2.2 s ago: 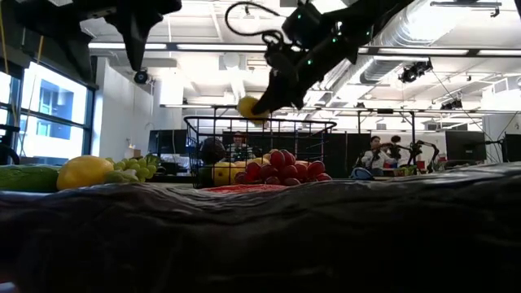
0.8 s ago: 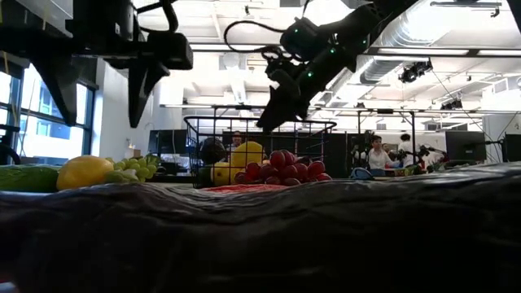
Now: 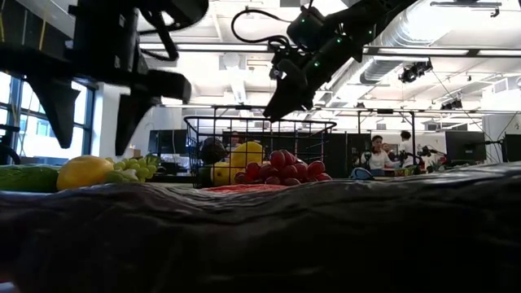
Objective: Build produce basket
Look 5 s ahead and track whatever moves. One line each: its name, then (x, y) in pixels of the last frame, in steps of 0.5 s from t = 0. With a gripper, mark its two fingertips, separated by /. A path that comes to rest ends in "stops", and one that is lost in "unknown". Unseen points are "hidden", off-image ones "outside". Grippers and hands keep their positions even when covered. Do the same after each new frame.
yellow lemon: (85, 175) (85, 175) (82, 175) (78, 175) (73, 176) (75, 170) (107, 144) (150, 97) (193, 78) (210, 81) (216, 108)
robot's left gripper: (73, 150)/(120, 156) (73, 164)/(119, 172) (78, 166)/(119, 175) (72, 161)/(115, 170) (61, 171)/(104, 180) (58, 178)/(96, 187) (101, 154)/(123, 158) (149, 98)/(165, 96) (188, 82)/(199, 79) (208, 86)/(217, 82) (213, 112)/(222, 108)
robot's right gripper: (265, 115)/(271, 120) (268, 118)/(273, 123) (271, 121)/(276, 126) (272, 122)/(276, 126) (272, 122)/(277, 127) (275, 124)/(279, 129) (279, 111)/(288, 117) (283, 106)/(294, 115) (280, 99)/(293, 109) (298, 90)/(314, 99) (306, 94)/(322, 101)

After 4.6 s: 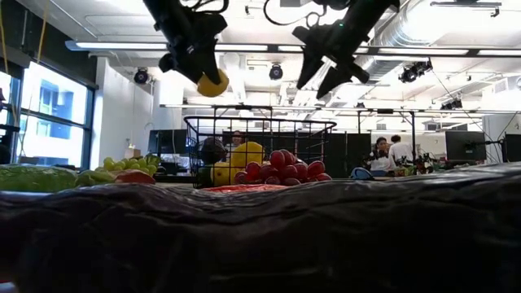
yellow lemon: (212, 82) (217, 115) (210, 151) stops
robot's left gripper: (209, 88)/(217, 84) (213, 120)/(222, 116) (209, 131)/(221, 126) (207, 107)/(218, 96) (185, 96)/(191, 83) (164, 99)/(167, 82) (138, 88)/(140, 64) (115, 81)/(121, 52) (116, 81)/(124, 53) stops
robot's right gripper: (299, 89)/(315, 98) (308, 95)/(323, 102) (308, 96)/(322, 104) (297, 83)/(311, 95) (294, 55)/(310, 76) (310, 18)/(323, 51) outside/(358, 27) outside outside/(405, 41) outside/(424, 120) outside/(484, 268)

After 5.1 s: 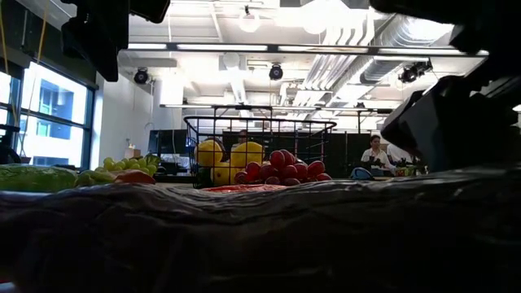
dark purple sweet potato: (269, 236) (267, 233) (322, 142) (345, 38) (300, 55) (270, 86) (270, 108) (274, 126) (277, 144) (278, 149) (278, 151)
robot's left gripper: (118, 83)/(126, 55) (119, 83)/(126, 55) (129, 79)/(133, 53) (150, 57)/(156, 30) (160, 49)/(165, 27) (165, 49)/(172, 33) (169, 59)/(180, 48) (167, 70)/(182, 61) (167, 73)/(182, 64) (168, 73)/(182, 61) (149, 79)/(165, 66)
robot's right gripper: outside/(488, 270) outside outside (519, 5)/(475, 63) (311, 52)/(317, 72) (279, 90)/(288, 96) (283, 112)/(288, 114) (294, 129)/(295, 128) (296, 148)/(296, 146) (298, 150)/(300, 145) (295, 136)/(300, 133)

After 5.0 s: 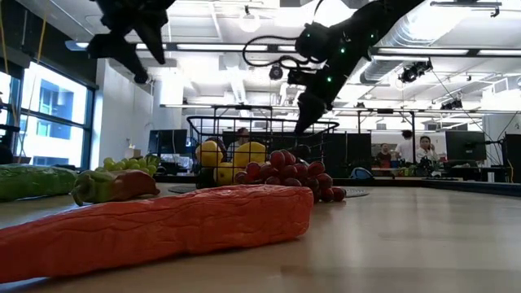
green cucumber: (34, 181) (34, 181) (34, 181) (34, 181) (34, 181) (34, 181) (35, 179) (52, 157) (94, 114) (137, 81) (168, 63)
robot's left gripper: (146, 79)/(163, 66) (116, 71)/(136, 54) (80, 79)/(108, 69) (45, 99)/(81, 98) (4, 149)/(50, 152) outside/(36, 192) (4, 200)/(26, 201) (42, 172)/(60, 170) (109, 124)/(122, 117) (142, 90)/(151, 84) (173, 70)/(180, 64)
robot's right gripper: (295, 135)/(299, 132) (293, 116)/(300, 115) (302, 116)/(307, 116) (312, 119)/(317, 120) (318, 122)/(323, 122) (321, 123)/(325, 123) (320, 123)/(325, 123) (312, 119)/(320, 121) (295, 111)/(306, 115) (279, 100)/(292, 106) (278, 97)/(292, 103)

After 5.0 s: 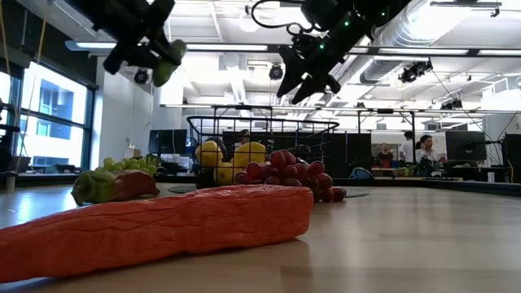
green cucumber: (168, 63) (186, 58) (206, 62) (230, 79) (243, 97) (250, 114) (257, 132) (264, 142) (270, 152) stops
robot's left gripper: (173, 70)/(180, 64) (188, 61)/(194, 56) (213, 60)/(216, 56) (235, 81)/(238, 80) (251, 104)/(253, 104) (256, 127)/(258, 130) (254, 131)/(255, 138) (258, 120)/(262, 126) (243, 98)/(247, 100) (214, 69)/(217, 65) (179, 65)/(181, 54)
robot's right gripper: (278, 97)/(292, 103) (278, 95)/(292, 101) (278, 92)/(292, 100) (288, 94)/(304, 100) (293, 100)/(310, 105) (293, 101)/(310, 105) (294, 103)/(311, 108) (294, 105)/(311, 109) (286, 104)/(301, 111) (268, 88)/(281, 100) (245, 29)/(255, 55)

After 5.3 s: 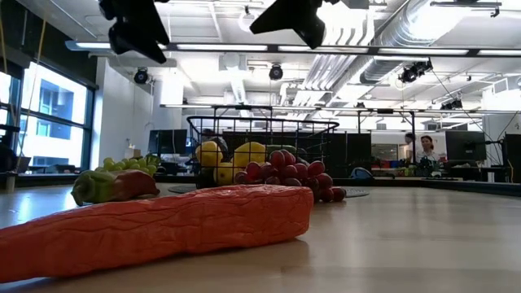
orange carrot: (159, 230) (159, 230) (159, 230) (159, 230) (159, 230) (159, 230) (161, 221) (192, 156) (227, 121) (259, 114) (289, 112)
robot's left gripper: (165, 62)/(168, 47) (145, 61)/(150, 43) (121, 73)/(131, 59) (117, 71)/(127, 55) (116, 71)/(126, 56) (113, 73)/(122, 58) (112, 74)/(120, 60) (127, 71)/(136, 62) (136, 77)/(146, 72) (140, 81)/(152, 78) (136, 90)/(151, 86)
robot's right gripper: outside/(253, 28) outside/(243, 18) outside/(242, 28) outside/(243, 25) (279, 84)/(226, 109) (288, 235)/(237, 220) (266, 227)/(255, 225) (261, 162)/(258, 165) (254, 112)/(256, 115) (283, 92)/(285, 93) (299, 112)/(301, 112)

